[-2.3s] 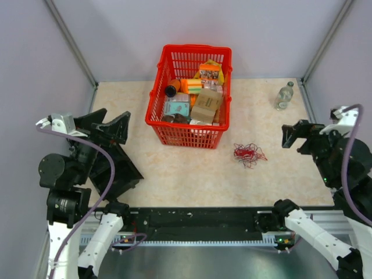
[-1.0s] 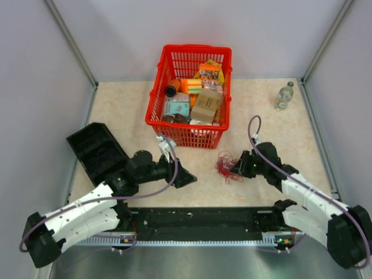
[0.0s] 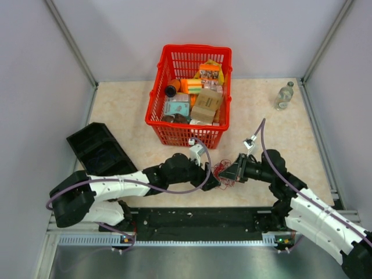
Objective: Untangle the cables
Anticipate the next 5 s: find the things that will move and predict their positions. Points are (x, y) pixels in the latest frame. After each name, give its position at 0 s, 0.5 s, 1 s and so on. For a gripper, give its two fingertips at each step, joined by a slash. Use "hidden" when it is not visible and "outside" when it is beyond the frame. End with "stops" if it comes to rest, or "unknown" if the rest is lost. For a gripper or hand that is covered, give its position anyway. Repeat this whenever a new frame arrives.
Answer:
red cable: (223, 173) (221, 174) (210, 172) (203, 170) (208, 168) (214, 159) (190, 147) (166, 144) (178, 155) (194, 162) (196, 162)
long red cable: (224, 174) (224, 174) (212, 174) (205, 174) (210, 171) (230, 163) (258, 159) (263, 157) (252, 156) stops
red, white and purple cable bundle: (226, 175) (226, 175) (216, 175) (209, 176) (214, 173) (233, 164) (261, 161) (267, 160) (257, 162) stops
robot's left gripper: (211, 177)/(220, 183) (218, 178)/(218, 178) (205, 166)/(205, 166) (205, 163)/(205, 163) (207, 166)/(207, 166) (161, 132)/(161, 132) (152, 137)/(152, 137) (146, 141)/(146, 141) (175, 153)/(175, 153) (189, 160)/(189, 160) (194, 163)/(194, 163)
robot's right gripper: (218, 174)/(218, 174) (218, 173)/(221, 173) (232, 168)/(245, 171) (219, 173)/(232, 174) (212, 179)/(216, 179) (251, 166)/(252, 166) (267, 171)/(268, 171) (273, 168)/(273, 169) (241, 168)/(258, 173) (212, 179)/(222, 173) (200, 179)/(206, 167)

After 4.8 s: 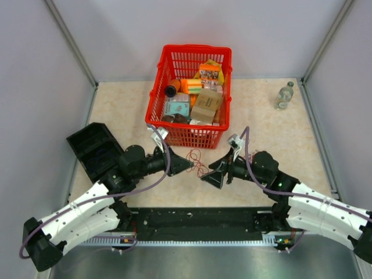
red cable: (196, 163) (197, 162) (196, 162) (201, 169) (215, 181) (218, 176) (219, 171) (215, 175) (215, 184) stops
robot's left gripper: (193, 163)/(193, 163) (195, 163)/(195, 163) (195, 163)/(195, 163) (177, 166)/(189, 166) (193, 170)/(200, 175) (197, 171)/(205, 180) (207, 176)/(210, 181) (199, 164)/(205, 173) (185, 170)/(198, 177) (201, 178)/(215, 184) (211, 180)/(222, 185)
robot's right gripper: (201, 177)/(208, 167) (200, 180)/(207, 169) (195, 171)/(199, 164) (205, 172)/(205, 172) (212, 178)/(212, 178) (216, 166)/(217, 166) (218, 160)/(218, 160) (217, 159)/(217, 159) (215, 180)/(215, 180) (220, 174)/(233, 173) (253, 160)/(267, 164)

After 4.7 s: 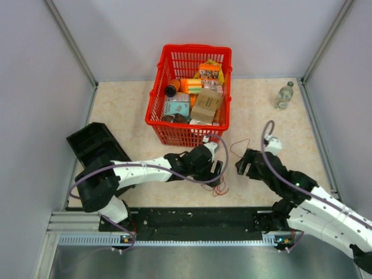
red cable: (217, 185) (216, 185) (174, 164) (142, 171) (119, 178) (117, 180) stops
long red cable: (251, 156) (249, 158) (249, 158) (249, 158) (249, 158) (248, 159) (232, 169) (217, 181) (215, 184) (215, 184) (208, 176)
red, white and purple cable bundle: (256, 162) (256, 162) (256, 162) (256, 162) (256, 162) (253, 164) (237, 173) (220, 184) (219, 186) (219, 186) (227, 181)
robot's left gripper: (205, 177)/(219, 183) (213, 181)/(219, 184) (173, 159)/(173, 159) (124, 163)/(124, 163) (107, 186)/(118, 169) (127, 155)/(140, 145) (191, 177)/(203, 183) (194, 179)/(208, 179) (205, 166)/(206, 166) (206, 171)/(206, 171) (198, 168)/(198, 168)
robot's right gripper: (236, 164)/(251, 167) (255, 159)/(269, 162) (256, 159)/(269, 162) (255, 158)/(269, 161) (251, 158)/(267, 162) (262, 157)/(277, 166) (228, 177)/(229, 177) (219, 182)/(219, 182) (219, 183)/(219, 182) (213, 183)/(223, 181) (224, 175)/(225, 175)

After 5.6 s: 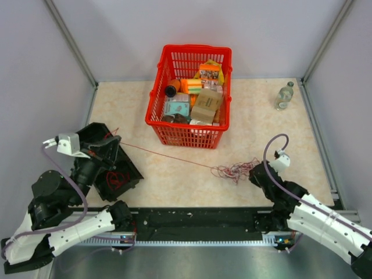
long red cable: (195, 162) (155, 146) (150, 145) (160, 151) (159, 151) (156, 151) (152, 150) (139, 144) (121, 139) (117, 157) (140, 156)
red, white and purple cable bundle: (241, 171) (255, 168) (265, 168) (280, 166) (290, 159) (284, 152) (278, 146) (277, 148) (278, 152) (276, 155) (276, 155)
robot's left gripper: (119, 136)/(119, 136) (87, 126)/(87, 126) (68, 122)/(68, 122) (52, 121)/(52, 121) (34, 122)/(34, 122) (125, 126)/(125, 126) (114, 124)/(114, 124) (108, 126)/(108, 126) (59, 128)/(59, 128) (95, 127)/(95, 127) (137, 117)/(137, 117)
robot's right gripper: (252, 171)/(252, 171) (273, 168)/(273, 168) (283, 162)/(283, 163) (300, 163)/(300, 163) (307, 153)/(307, 153) (270, 143)/(288, 155) (229, 161)/(242, 169) (231, 161)/(232, 162) (278, 141)/(278, 142) (268, 144)/(269, 144) (265, 143)/(265, 143)

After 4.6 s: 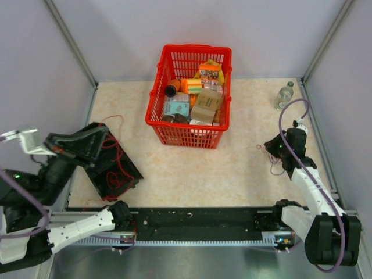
long red cable: (117, 160) (143, 156) (145, 134) (146, 134) (147, 134) (142, 129) (137, 132) (138, 135) (138, 134) (165, 150) (191, 170)
robot's left gripper: (107, 126)/(107, 126) (139, 116)/(139, 116) (147, 91)/(147, 91) (165, 81)/(165, 81) (158, 87)/(158, 87) (134, 92)/(134, 92) (135, 93)/(135, 93) (136, 94)/(136, 94) (132, 96)/(132, 96) (151, 115)/(151, 115) (187, 170)/(187, 170)
robot's right gripper: (266, 144)/(267, 144) (265, 143)/(265, 143) (264, 145)/(264, 145) (243, 150)/(259, 155) (186, 189)/(196, 172) (129, 190)/(139, 171) (132, 196)/(141, 180) (134, 204)/(143, 183) (133, 194)/(138, 185) (169, 163)/(169, 163) (200, 181)/(200, 181)

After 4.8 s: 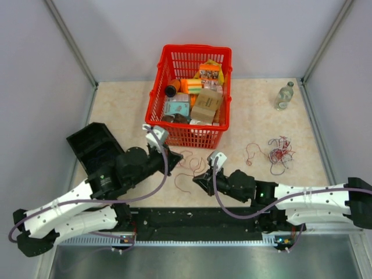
long red cable: (188, 167) (197, 175) (197, 177) (198, 179) (199, 183) (202, 189) (202, 191) (200, 192) (197, 193) (196, 194) (192, 192)
robot's left gripper: (182, 156)/(182, 156) (196, 180)/(196, 180) (194, 180)/(201, 183) (184, 175)/(200, 180) (186, 178)/(203, 183) (197, 179)/(213, 185) (193, 175)/(212, 183) (200, 173)/(220, 178) (190, 176)/(210, 180) (181, 178)/(201, 183) (186, 182)/(190, 183)
robot's right gripper: (193, 178)/(194, 177) (201, 185)/(201, 185) (201, 188)/(202, 187) (201, 188)/(202, 187) (211, 187)/(221, 181) (226, 179)/(238, 173) (229, 178)/(241, 173) (232, 177)/(243, 171) stops

